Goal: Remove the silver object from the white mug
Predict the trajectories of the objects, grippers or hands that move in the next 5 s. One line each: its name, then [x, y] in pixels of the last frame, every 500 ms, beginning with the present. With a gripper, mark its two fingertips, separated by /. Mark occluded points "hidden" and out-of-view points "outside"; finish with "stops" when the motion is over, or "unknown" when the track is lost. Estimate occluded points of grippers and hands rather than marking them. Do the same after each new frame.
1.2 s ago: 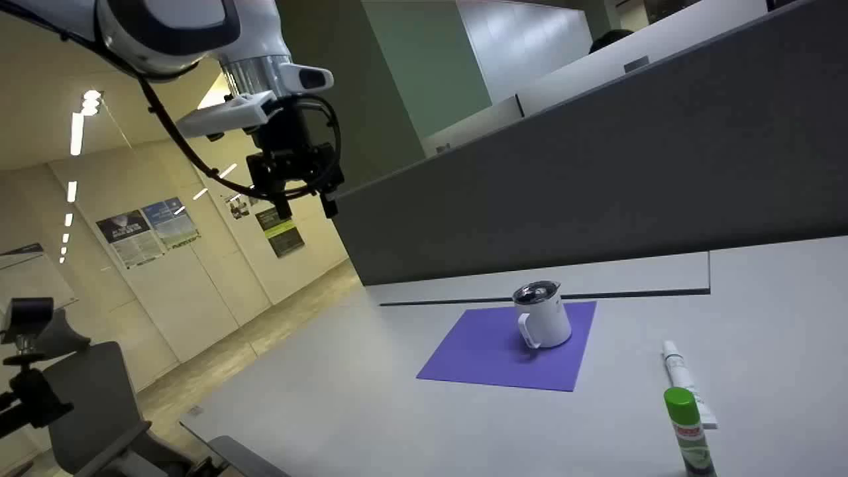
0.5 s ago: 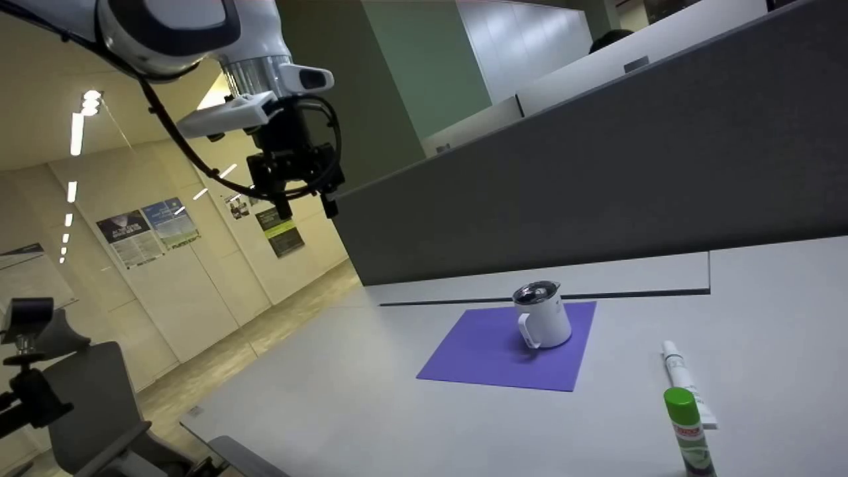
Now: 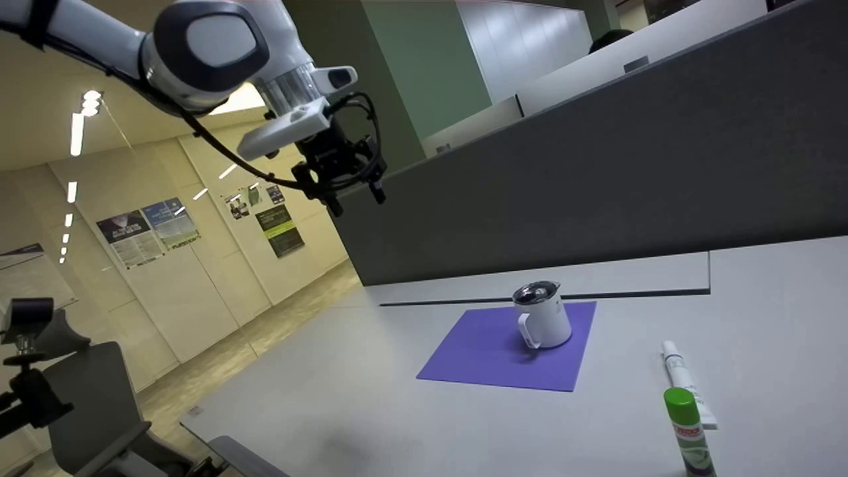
gripper: [381, 200]/[341, 213] [437, 229]/[419, 236] [478, 243]/[478, 243] [476, 243]/[475, 243] [484, 247]/[483, 247] [510, 259]/[510, 259] [520, 274]/[520, 274] [525, 289]/[525, 289] [527, 292]/[527, 292] stops

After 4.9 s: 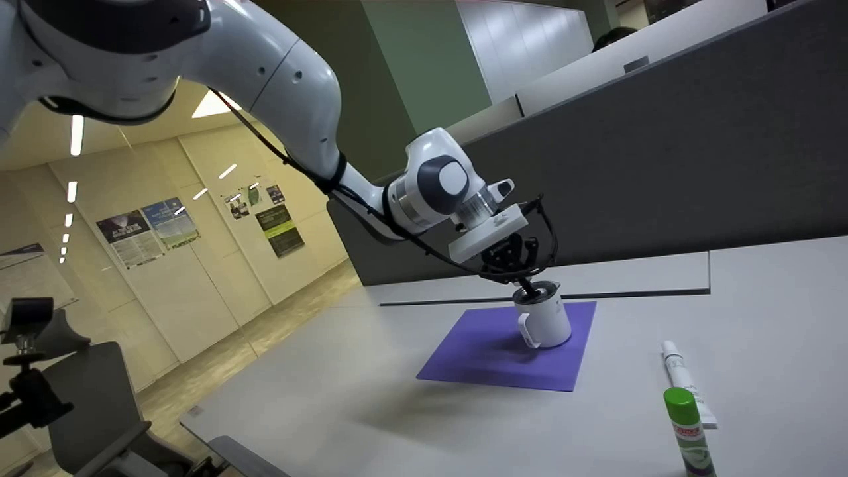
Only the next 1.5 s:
gripper: [532, 290]/[531, 290] [531, 256]/[530, 257] [533, 217]/[510, 229] unknown

